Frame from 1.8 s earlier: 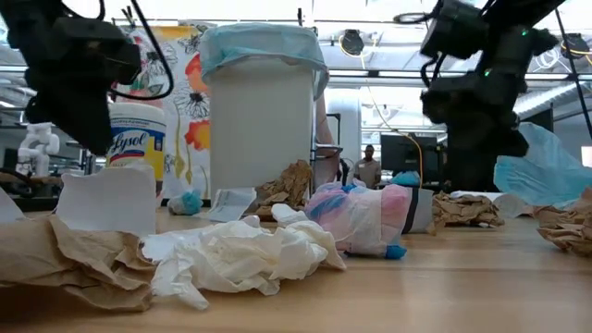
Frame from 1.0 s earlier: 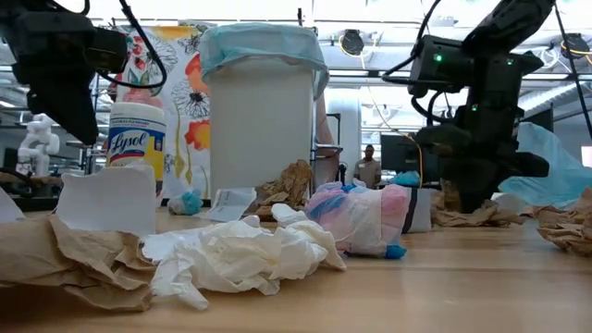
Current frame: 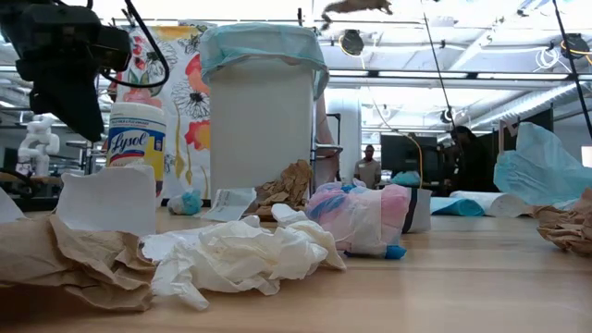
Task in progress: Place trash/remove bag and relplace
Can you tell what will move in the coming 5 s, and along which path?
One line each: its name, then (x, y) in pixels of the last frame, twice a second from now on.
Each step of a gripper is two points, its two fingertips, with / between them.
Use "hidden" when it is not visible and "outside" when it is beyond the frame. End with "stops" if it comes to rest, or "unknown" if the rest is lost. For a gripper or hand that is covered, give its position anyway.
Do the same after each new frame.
crumpled brown paper: (356, 3) (317, 10) (285, 16) hidden hidden hidden hidden hidden hidden hidden hidden
robot's left gripper: (98, 140)/(101, 132) (99, 140)/(102, 132) (97, 140)/(101, 131) (105, 137)/(109, 127) (108, 137)/(112, 128) (113, 134)/(118, 125) (113, 134)/(117, 125) (112, 134)/(116, 125) (105, 135)/(109, 125) (101, 136)/(105, 126) (99, 136)/(101, 126)
robot's right gripper: outside (294, 18)/(295, 18) (278, 30)/(286, 41) (318, 21)/(328, 34) (422, 68)/(436, 73) (507, 163)/(532, 166) (540, 176)/(568, 175) (564, 183)/(569, 179) (573, 204)/(571, 197) (569, 220)/(569, 217) (502, 150)/(502, 150)

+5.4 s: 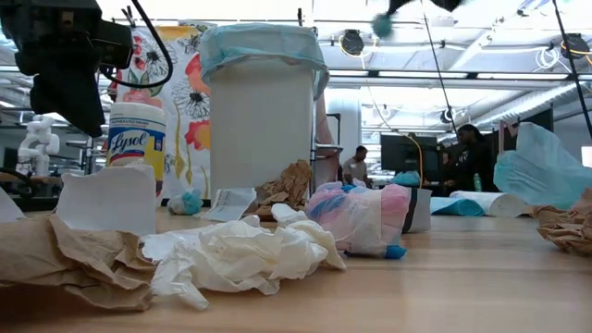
small teal wad: (382, 26) (297, 2) hidden hidden hidden hidden hidden hidden hidden hidden hidden
white bin with blue liner: (263, 118) (263, 118) (263, 118) (263, 118) (263, 118) (263, 118) (260, 118) (247, 118) (239, 118) stops
teal and white wad: (185, 203) (185, 203) (185, 203) (185, 203) (185, 203) (185, 203) (185, 203) (176, 203) (169, 203) stops
robot's left gripper: (98, 136)/(101, 126) (98, 136)/(101, 126) (98, 136)/(101, 126) (98, 136)/(101, 125) (98, 136)/(101, 125) (85, 136)/(89, 124) (114, 124)/(125, 109) (156, 119)/(167, 103) (156, 131)/(168, 115) (150, 138)/(161, 124) (156, 148)/(168, 138)
robot's right gripper: (381, 22)/(381, 22) (288, 1)/(288, 2) (273, 20)/(284, 32) (372, 50)/(384, 54) (361, 137)/(374, 147) (348, 164)/(356, 169) (342, 170)/(347, 174) (331, 202)/(338, 200) (321, 222)/(331, 220) (368, 200)/(368, 200) (374, 111)/(374, 111)

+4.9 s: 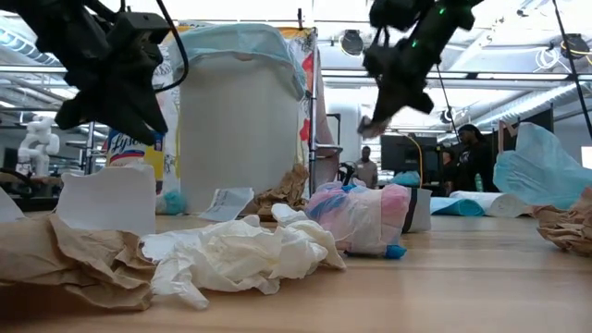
robot's left gripper: (155, 145)/(166, 135) (157, 153)/(167, 144) (154, 155)/(164, 146) (153, 155)/(162, 146) stops
robot's right gripper: (373, 126)/(373, 126) (383, 58)/(383, 58) outside (266, 4)/(267, 5) (254, 22)/(264, 34) (306, 29)/(308, 31) (341, 65)/(341, 66) (325, 121)/(331, 129) (289, 174)/(302, 183) (288, 198)/(289, 198) (297, 171)/(297, 171)

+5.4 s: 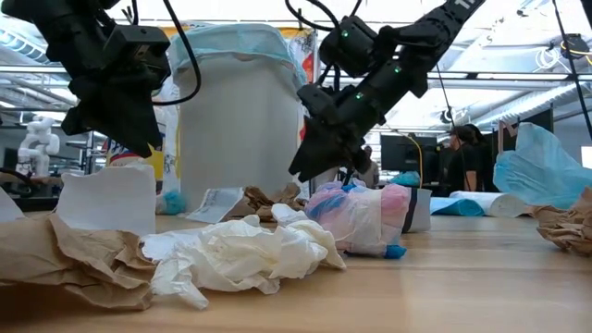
crumpled brown paper: (273, 203) (271, 205) (302, 165) (348, 73) (337, 5) (278, 8) hidden hidden hidden hidden hidden
robot's left gripper: (149, 157)/(159, 147) (149, 156)/(159, 147) (149, 156)/(159, 147) (148, 157)/(158, 148) (148, 157)/(158, 148) (148, 157)/(158, 148) (145, 158)/(155, 149) (142, 161)/(152, 152) (145, 160)/(153, 151) (139, 164)/(148, 158) (142, 167)/(149, 164)
robot's right gripper: (291, 171)/(300, 179) (274, 204)/(288, 213) (297, 186)/(297, 187) (343, 76)/(343, 76) outside (253, 3)/(253, 4) (245, 13)/(254, 24) (294, 13)/(296, 16) (315, 23)/(315, 23) (326, 101)/(327, 101) (386, 158)/(386, 158)

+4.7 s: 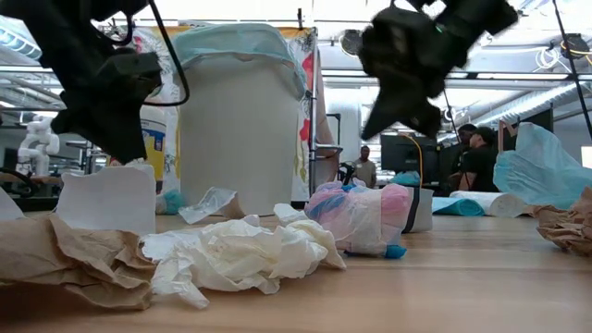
white bin with blue liner: (238, 118) (238, 118) (252, 120) (265, 122) (305, 123) stops
robot's left gripper: (135, 166)/(144, 161) (145, 168)/(146, 168) (136, 173)/(136, 173) (207, 149)/(207, 149) (272, 153)/(272, 153) (227, 156)/(227, 156) (215, 139)/(222, 131) (202, 152)/(218, 138) (144, 167)/(165, 160) (137, 164)/(158, 159) (134, 177)/(156, 175)
robot's right gripper: (363, 139)/(363, 139) (403, 166)/(403, 166) (424, 166)/(424, 166) (428, 160)/(428, 160) (428, 161)/(428, 161) (422, 163)/(422, 163) (425, 166)/(425, 166) (432, 176)/(432, 176) (434, 181)/(434, 181) stops

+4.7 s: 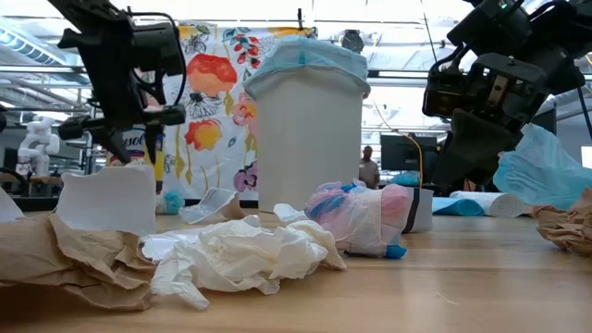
white and red wad: hidden hidden hidden hidden (188, 162) (208, 87) (247, 33) (288, 39) hidden hidden hidden
robot's left gripper: (134, 166)/(155, 162) (137, 183)/(158, 181) (155, 210)/(176, 209) (176, 213)/(176, 213) (200, 165)/(200, 165) (199, 69)/(199, 69) (253, 25)/(253, 25) (304, 36)/(308, 32) (287, 40)/(296, 31) (219, 24)/(229, 19) (182, 108)/(193, 105)

